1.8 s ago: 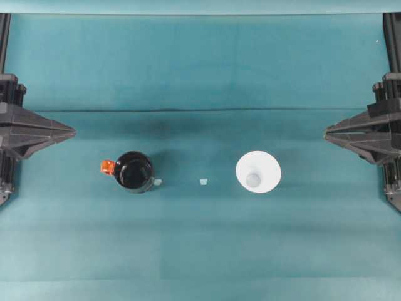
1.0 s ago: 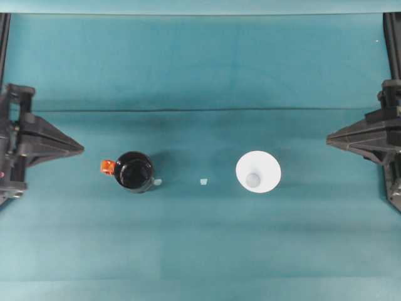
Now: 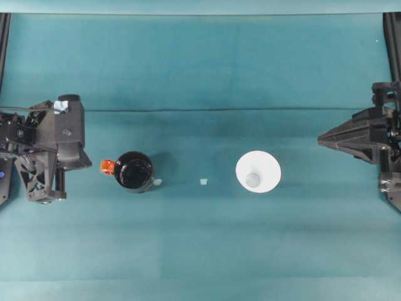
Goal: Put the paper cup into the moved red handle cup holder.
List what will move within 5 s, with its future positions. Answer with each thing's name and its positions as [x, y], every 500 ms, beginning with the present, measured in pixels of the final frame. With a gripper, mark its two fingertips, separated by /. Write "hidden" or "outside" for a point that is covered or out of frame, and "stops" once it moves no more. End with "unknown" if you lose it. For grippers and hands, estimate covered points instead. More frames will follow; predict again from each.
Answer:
black cup holder with red handle: [132, 172] [132, 172] [132, 172] [132, 172] [137, 171] [158, 169] [179, 166] [193, 169] [199, 175] stops
robot's left gripper: [92, 164]/[92, 165] [94, 149]/[94, 176] [105, 148]/[104, 188] [116, 155]/[115, 193] [117, 157]/[116, 190] [118, 168]/[118, 179] [148, 160]/[148, 172] [182, 164]/[182, 175] [183, 170]/[183, 181] [183, 169]/[182, 180] [185, 167]/[184, 178]

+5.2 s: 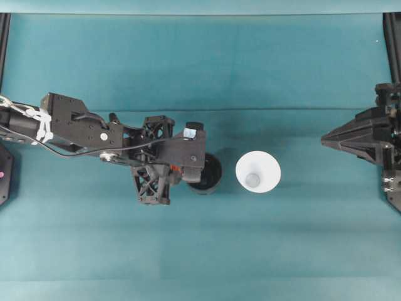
white paper cup: [258, 172] [258, 172] [258, 172] [258, 172] [258, 172] [258, 172] [258, 171] [247, 157] [235, 143] [208, 154] [202, 170]
robot's left gripper: [186, 166]/[185, 179] [186, 155]/[183, 190] [145, 135]/[140, 176] [113, 133]/[108, 174] stops
robot's right gripper: [325, 139]/[325, 138] [326, 141]/[326, 139] [319, 139]/[320, 134] [283, 160]/[296, 119] [262, 168]/[276, 130] [254, 173]/[269, 137] [260, 157]/[262, 151] [259, 153]/[259, 153] [239, 124]/[239, 124] [208, 135]/[208, 135] [204, 152]/[204, 152]

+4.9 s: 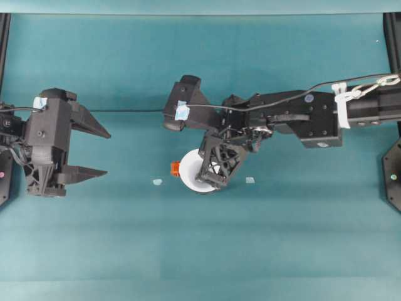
robot's right gripper: [204, 152]/[204, 152] [204, 152]/[204, 152] [197, 166]/[207, 141] [192, 171]/[204, 131] [210, 159]/[216, 110] [235, 165]/[236, 114] [267, 167]/[267, 115] [270, 167]/[270, 116] stops

